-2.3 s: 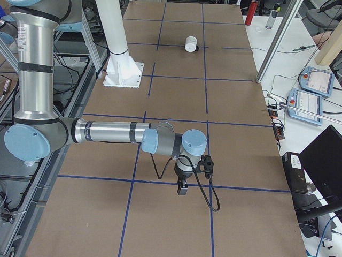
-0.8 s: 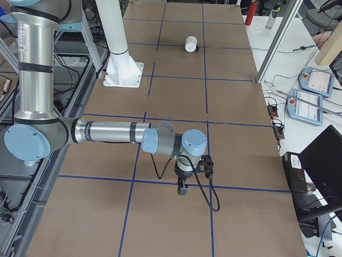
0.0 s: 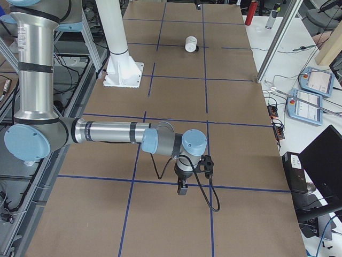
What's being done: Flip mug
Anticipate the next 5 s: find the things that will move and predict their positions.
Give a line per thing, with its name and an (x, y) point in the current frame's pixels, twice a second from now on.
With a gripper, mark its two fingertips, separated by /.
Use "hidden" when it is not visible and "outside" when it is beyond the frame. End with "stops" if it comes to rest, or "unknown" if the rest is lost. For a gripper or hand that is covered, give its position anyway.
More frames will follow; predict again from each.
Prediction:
robot's left gripper: (195, 12)/(196, 12) (193, 21)/(195, 18) (191, 29)/(193, 23) (187, 38)/(187, 32) (191, 40)/(191, 35) (193, 42)/(193, 37) (192, 43)/(192, 39) (192, 43)/(192, 40) (192, 42)/(192, 41) (191, 40)/(191, 39) (196, 43)/(197, 42)

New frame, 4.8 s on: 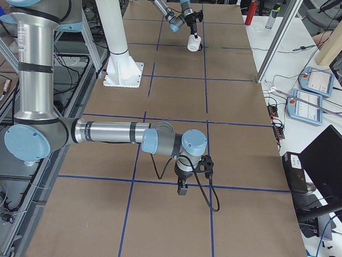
white mug with black handle: (194, 43) (200, 48) (203, 55) (202, 59) (200, 63) (198, 68) (197, 71) stops
robot's left gripper: (194, 41)/(194, 40) (200, 47)/(201, 46) (203, 54)/(203, 55) (201, 61)/(201, 61) (198, 67)/(197, 68) (196, 72)/(196, 73) (196, 74)/(196, 75) (196, 75)/(196, 75) (196, 76)/(196, 77) (196, 76)/(196, 78) (196, 69)/(196, 77)

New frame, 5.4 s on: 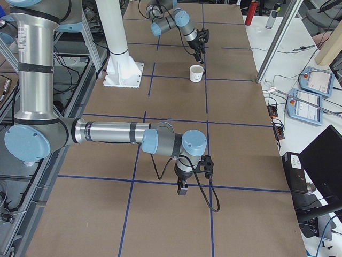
robot's left gripper: (202, 56)/(200, 65) (210, 32)/(208, 40) (214, 7)/(211, 14) outside outside outside stops

